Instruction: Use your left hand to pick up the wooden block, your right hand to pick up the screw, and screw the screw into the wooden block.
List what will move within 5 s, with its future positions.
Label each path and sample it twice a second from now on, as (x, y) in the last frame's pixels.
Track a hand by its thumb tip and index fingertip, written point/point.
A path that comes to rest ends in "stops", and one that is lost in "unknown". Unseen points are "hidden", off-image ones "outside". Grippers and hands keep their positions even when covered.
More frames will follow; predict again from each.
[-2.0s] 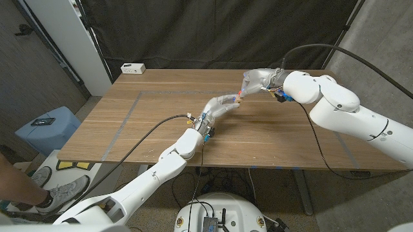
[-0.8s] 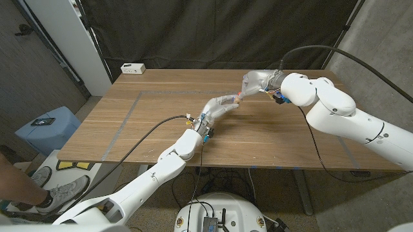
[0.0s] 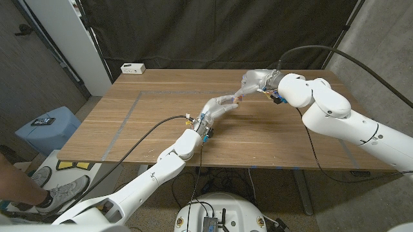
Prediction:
right robot hand: (236, 95)/(243, 92) (234, 94)/(243, 90) (232, 93)/(243, 87) (233, 93)/(242, 86) (234, 92)/(240, 85) (235, 93)/(239, 85) (236, 94)/(238, 85) (238, 96)/(237, 86) (238, 97)/(237, 87) stops

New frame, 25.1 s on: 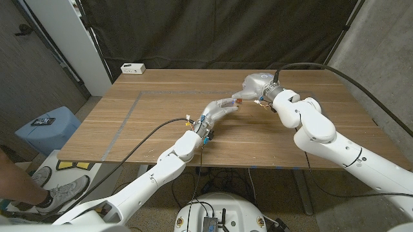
right robot hand: (232, 97)/(243, 93) (232, 97)/(242, 91) (232, 97)/(240, 90) (234, 99)/(238, 89) (236, 100)/(237, 89) (239, 101)/(236, 90) (241, 101)/(238, 91) stops

